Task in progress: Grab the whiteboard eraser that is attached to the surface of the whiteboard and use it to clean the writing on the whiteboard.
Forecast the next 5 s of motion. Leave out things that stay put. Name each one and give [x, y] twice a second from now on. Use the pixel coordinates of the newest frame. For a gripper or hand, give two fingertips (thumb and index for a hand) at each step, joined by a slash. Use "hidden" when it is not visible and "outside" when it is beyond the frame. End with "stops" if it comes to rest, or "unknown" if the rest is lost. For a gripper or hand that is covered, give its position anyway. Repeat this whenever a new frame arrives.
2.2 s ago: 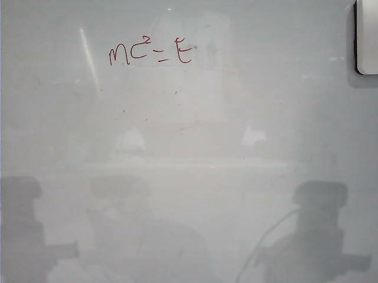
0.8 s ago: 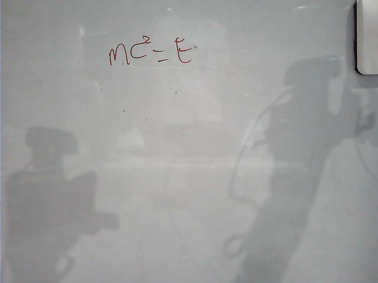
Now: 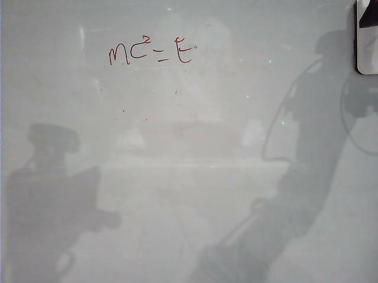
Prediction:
white whiteboard eraser: [372, 35] [372, 35] [372, 35] [373, 36] [308, 16] [215, 18] [177, 34] [139, 71] [136, 74] [147, 51] [221, 34]
robot's right gripper: [366, 16]/outside [362, 25]/outside [367, 20]/outside [366, 21]/outside outside [186, 17]/[215, 0] [170, 29]/[194, 10] [116, 88]/[138, 68] [136, 60]/[156, 38] [118, 88]/[139, 66] [169, 7]/outside

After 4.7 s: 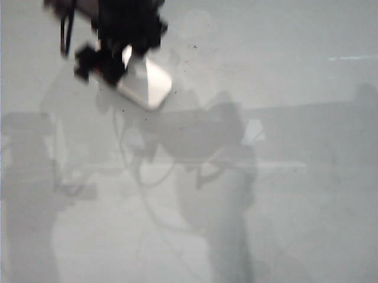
white whiteboard eraser: [135, 75] [297, 2] [377, 11] [376, 38] [370, 39] [375, 38] [373, 40] stops
robot's right gripper: [114, 78]/[135, 55] outside outside [377, 21]/outside [359, 27]/outside [364, 27]/outside [365, 19]/outside outside outside outside outside

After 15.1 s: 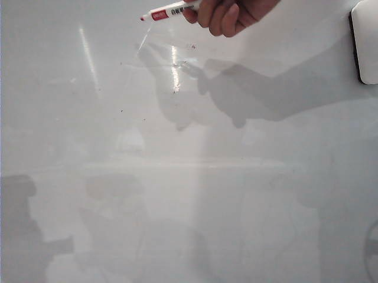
red and white marker: [174, 10] [164, 25] [162, 41] [176, 32] [178, 27] [180, 25] hidden hidden hidden [209, 26] [206, 48]
human hand: [187, 1]/[185, 13] [173, 15]/[171, 29] [170, 31]/[168, 45] [187, 21]/[184, 35] [190, 16]/[186, 30] [191, 15]/[187, 30] outside outside outside [216, 18]/[211, 44] [212, 40]/[210, 65]

